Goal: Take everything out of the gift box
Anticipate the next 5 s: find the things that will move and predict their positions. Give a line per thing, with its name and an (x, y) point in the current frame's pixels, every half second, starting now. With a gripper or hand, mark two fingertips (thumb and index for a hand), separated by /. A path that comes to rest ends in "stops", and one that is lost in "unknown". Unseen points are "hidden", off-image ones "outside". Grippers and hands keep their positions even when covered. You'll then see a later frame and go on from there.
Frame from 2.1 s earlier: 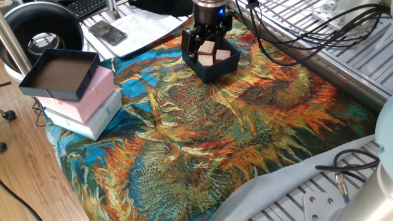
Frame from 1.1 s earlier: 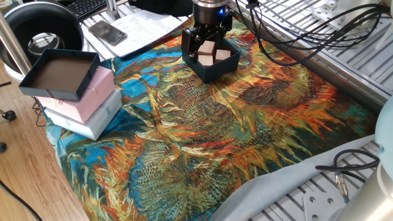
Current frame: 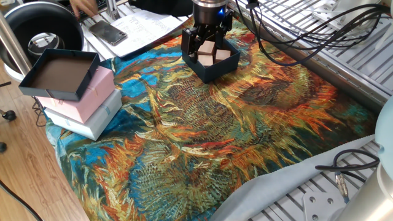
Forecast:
smartphone: (108, 33) (102, 25) (93, 12) (90, 7) (93, 10) (103, 23) (107, 34) stops
human hand: (78, 17)/(94, 16) (85, 22)/(107, 22) (83, 12)/(103, 16) (80, 6)/(90, 5) (90, 12)/(103, 23) (91, 22)/(114, 29) (96, 39)/(118, 36) (96, 41)/(119, 37) (96, 42)/(119, 35) (94, 37)/(117, 33) outside
gripper: (195, 61)/(218, 47) (204, 58)/(206, 56) (200, 56)/(201, 55) (199, 55)/(200, 55) (199, 55)/(200, 55) (199, 55)/(200, 54) (199, 55)/(200, 54) (199, 54)/(200, 54) (199, 54)/(200, 53) (201, 53)/(202, 53) (207, 49)/(208, 49)

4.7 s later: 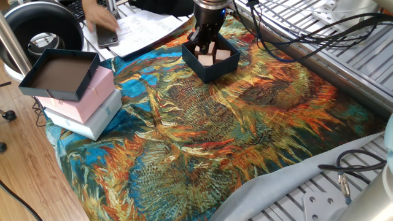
gripper: (203, 52)/(204, 52) (210, 47)/(211, 46) (215, 43)/(215, 43) (215, 45)/(215, 44) (214, 47)/(214, 47) (207, 48)/(207, 48) (211, 52)/(213, 51) (226, 57)/(229, 52) (236, 53)/(239, 45) (236, 49)/(237, 41) (231, 47)/(233, 39)

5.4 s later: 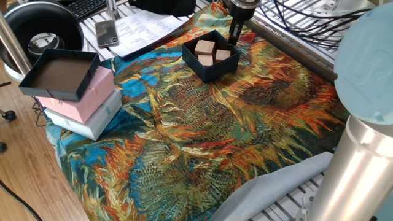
gripper: (229, 49)/(231, 40) (227, 50)/(229, 40) (226, 48)/(230, 39) (223, 47)/(227, 38) (220, 49)/(224, 39) (220, 53)/(224, 42) (220, 57)/(224, 45) (218, 60)/(222, 49) (218, 61)/(221, 50) stops

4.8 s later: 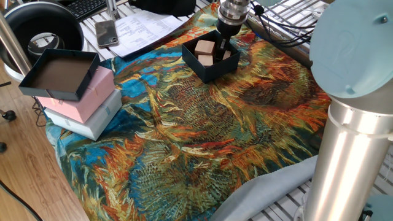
dark blue gift box: (211, 56) (211, 56) (212, 57) (213, 58) (216, 60) stops
wooden block: (223, 58) (223, 58) (224, 58) (227, 57) (230, 54) (233, 53) (236, 53) (239, 60) (240, 62) (243, 69) (243, 75)
wooden block: (204, 50) (204, 50) (205, 51) (207, 52) (211, 53) stops
gripper: (217, 62)/(220, 51) (217, 63)/(220, 53) (218, 63)/(221, 54) (220, 60)/(223, 52) (224, 57)/(227, 49) (227, 54)/(231, 46) (231, 55)/(235, 47) (232, 59)/(238, 53) (233, 62)/(239, 55) (235, 66)/(241, 60) (237, 75)/(243, 68)

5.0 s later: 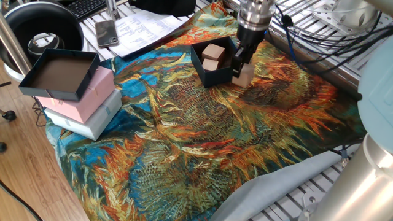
wooden block: (243, 75) (238, 80) (233, 83) (233, 84) stops
gripper: (236, 75)/(242, 69) (231, 80)/(237, 74) (227, 82)/(234, 75) (225, 83)/(234, 74) (224, 82)/(232, 74) (223, 73)/(232, 64) (225, 64)/(232, 54) (222, 61)/(228, 51) (222, 58)/(227, 47) (219, 57)/(225, 45) (216, 57)/(222, 46)

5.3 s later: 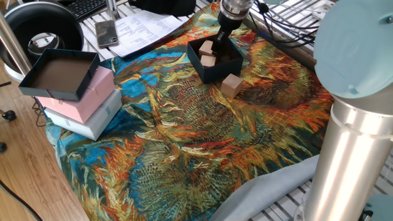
wooden block: (209, 51) (207, 49) (206, 48) (206, 48) (206, 48) (206, 48) (207, 48) (208, 47) (208, 45) (206, 42) (202, 40)
gripper: (214, 54)/(221, 44) (210, 52)/(219, 42) (205, 48)/(215, 38) (202, 47)/(212, 36) (200, 50)/(210, 39) (199, 51)/(209, 40) (200, 50)/(209, 39) (200, 51)/(208, 41) (200, 51)/(207, 43) (201, 45)/(209, 37) (192, 40)/(201, 33)

